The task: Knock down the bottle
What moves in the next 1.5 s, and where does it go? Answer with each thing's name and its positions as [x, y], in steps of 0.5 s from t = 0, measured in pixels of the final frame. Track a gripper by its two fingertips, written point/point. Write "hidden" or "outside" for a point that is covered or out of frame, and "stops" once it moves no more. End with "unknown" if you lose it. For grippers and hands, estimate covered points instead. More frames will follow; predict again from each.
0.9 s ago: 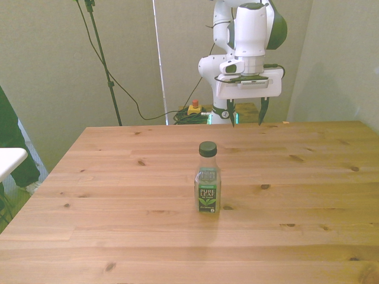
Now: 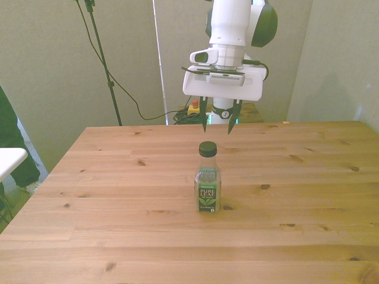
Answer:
clear Pure Leaf tea bottle: [208, 180] [208, 180] [207, 204] [206, 235]
robot gripper: [205, 133]/[229, 134] [207, 146]/[217, 147] [207, 169]/[211, 170] [207, 192]/[209, 193]

